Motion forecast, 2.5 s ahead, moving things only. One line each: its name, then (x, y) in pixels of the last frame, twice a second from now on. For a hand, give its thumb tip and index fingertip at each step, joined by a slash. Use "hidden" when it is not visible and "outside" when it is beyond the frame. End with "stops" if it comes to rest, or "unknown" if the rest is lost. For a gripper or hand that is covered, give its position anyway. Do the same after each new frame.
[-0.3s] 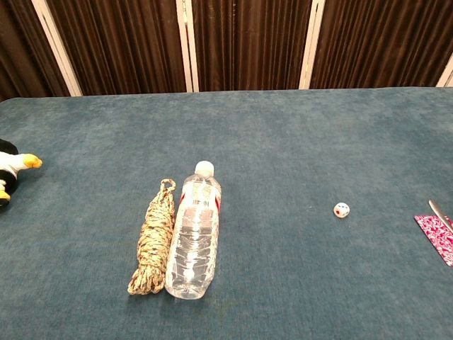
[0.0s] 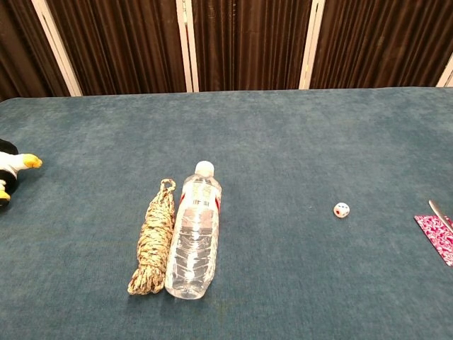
right robot hand: outside outside (422, 209)/(369, 185) (397, 223)/(348, 203) (399, 220)/(350, 200) (411, 214)/(363, 195)

